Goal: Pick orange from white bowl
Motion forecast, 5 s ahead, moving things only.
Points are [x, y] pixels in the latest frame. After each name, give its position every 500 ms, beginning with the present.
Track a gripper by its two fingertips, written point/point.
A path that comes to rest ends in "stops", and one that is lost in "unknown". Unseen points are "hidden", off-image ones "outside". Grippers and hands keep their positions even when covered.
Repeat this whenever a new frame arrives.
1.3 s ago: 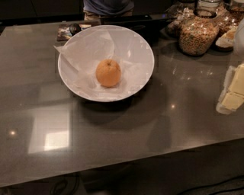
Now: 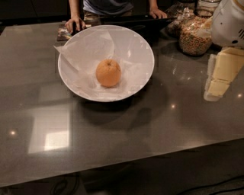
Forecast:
robot gripper with yellow fingers: [211, 99]/[198, 34] [201, 94]/[188, 30] [175, 79]/[162, 18] [162, 76]/[148, 17] [149, 74]/[133, 16] [135, 72]/[118, 19] [125, 71]/[109, 24] [121, 71]/[107, 34] [118, 74]/[106, 41] [117, 78]/[105, 47] [116, 82]/[104, 51]

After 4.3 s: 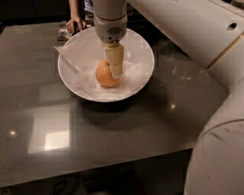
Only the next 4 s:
orange: [109, 73] [109, 73] [109, 73] [109, 73] [109, 73] [109, 73] [110, 71] [113, 69] [117, 66]
robot gripper with yellow fingers: [117, 77]/[105, 46] [116, 80]/[105, 50] [116, 83]/[105, 54] [115, 85]/[105, 57] [115, 87]/[105, 60] [114, 88]/[106, 63] [115, 85]/[108, 62] [118, 84]/[110, 58] [124, 88]/[112, 52]

